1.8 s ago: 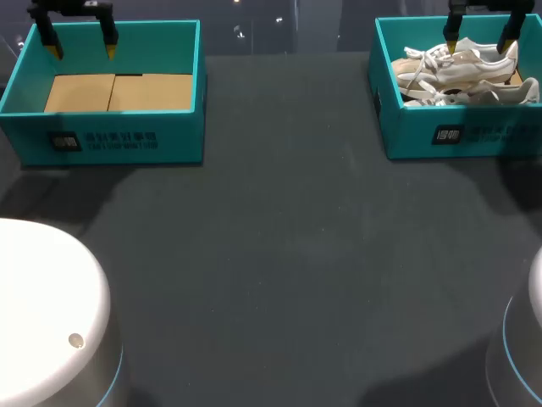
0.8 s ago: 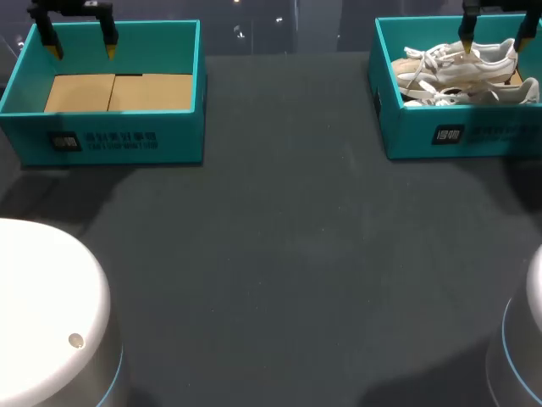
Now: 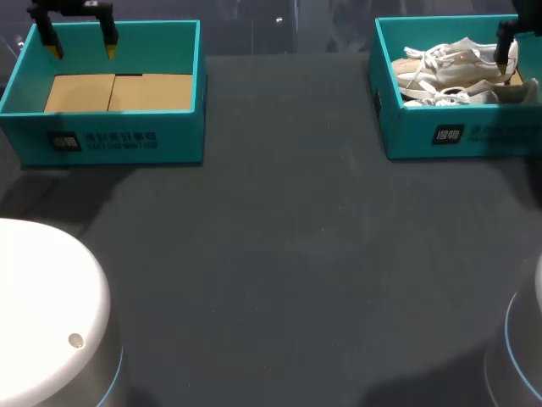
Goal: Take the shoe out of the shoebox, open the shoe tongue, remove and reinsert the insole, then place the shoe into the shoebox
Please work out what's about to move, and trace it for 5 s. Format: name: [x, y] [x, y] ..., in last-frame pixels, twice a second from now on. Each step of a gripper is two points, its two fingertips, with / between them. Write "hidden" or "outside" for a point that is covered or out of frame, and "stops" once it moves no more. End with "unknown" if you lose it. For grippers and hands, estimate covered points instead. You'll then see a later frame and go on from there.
white sneaker: [470, 105] [470, 105] [470, 105] [470, 105] [470, 105] [470, 107] [471, 98] [472, 78] [474, 57] [470, 42] [443, 53]
robot's right gripper: [503, 76]/outside [509, 89]/outside [515, 96]/outside [515, 108]/outside [515, 114]/[540, 111] [526, 113]/[534, 112] [531, 105]/[537, 105] [535, 88]/[540, 88] outside outside [526, 47]/[533, 47]

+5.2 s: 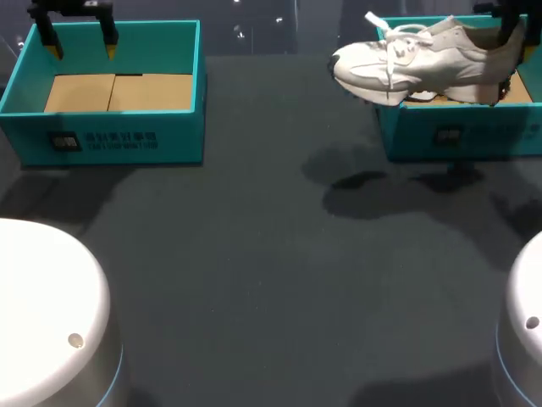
white sneaker: [426, 64] [406, 92] [369, 145] [326, 203] [330, 209] [309, 233] [296, 245] [287, 254] [281, 258] stops
blue-edged insole: hidden hidden hidden [341, 198] [346, 204] [324, 228] [309, 240] [300, 248] [294, 253] stops
robot's right gripper: [509, 65]/[516, 64] [493, 86]/[500, 85] [456, 130]/[463, 129] [415, 180]/[421, 179] [419, 190]/[426, 190] [393, 218]/[400, 217] [375, 230]/[381, 230] [364, 242]/[370, 241] [361, 248]/[366, 248] [345, 245]/[373, 244] [340, 223]/[388, 212]

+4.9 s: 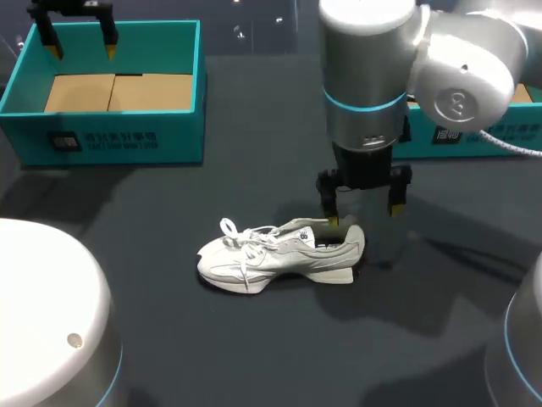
robot's right gripper: [337, 224]/[385, 215] [367, 225]/[408, 204] [396, 231]/[418, 205] [422, 242]/[416, 213] [429, 246]/[420, 212] [422, 261]/[419, 224] [405, 269]/[404, 232] [382, 273]/[383, 237] [364, 271]/[365, 236] [352, 273]/[353, 237] [340, 274]/[340, 238]

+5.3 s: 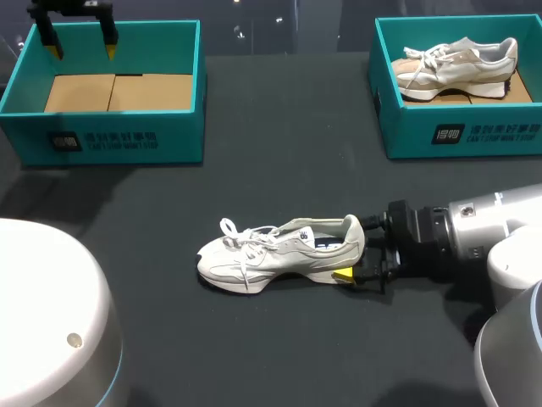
robot's left gripper: [65, 58]/[110, 57] [65, 58]/[110, 57] [65, 58]/[110, 57] [65, 58]/[110, 57] [110, 82]/[156, 77] [161, 121]/[210, 119] [213, 160]/[263, 161] [228, 163]/[278, 165] [244, 198]/[295, 194] [263, 220]/[312, 218] [275, 232]/[322, 233]

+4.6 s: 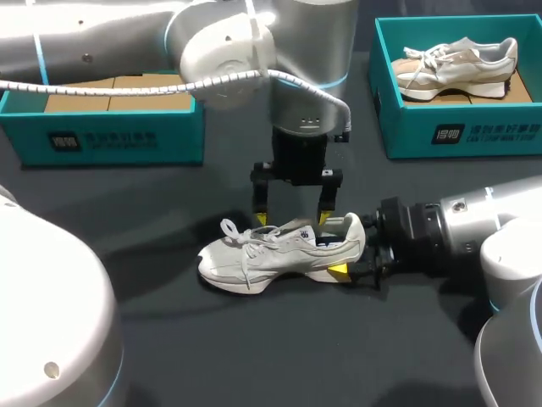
robot's left gripper: [269, 223]/[317, 221] [275, 235]/[321, 237] [272, 238]/[313, 243] [277, 234]/[298, 237] [279, 229]/[280, 229] [237, 233]/[239, 233] [215, 247]/[221, 246] [207, 241]/[231, 240] [230, 192]/[258, 197] [261, 175]/[261, 175] [287, 188]/[287, 188]

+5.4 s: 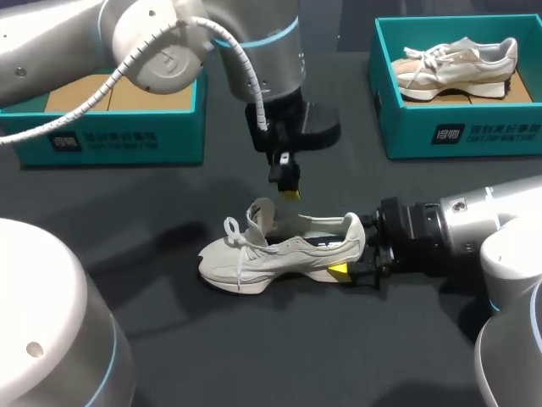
blue-edged insole: [295, 251] [295, 251] [295, 251] [295, 251] [295, 251] [295, 251] [295, 249] [298, 243] [300, 240] [302, 238] [305, 237]
robot's left gripper: [293, 199]/[293, 199] [308, 222]/[308, 222] [309, 235]/[309, 235] [302, 248]/[302, 248] [296, 250]/[294, 262] [299, 248]/[297, 266] [296, 247]/[296, 252] [289, 237]/[289, 237] [289, 229]/[289, 229] [293, 225]/[293, 225] [304, 225]/[303, 237]

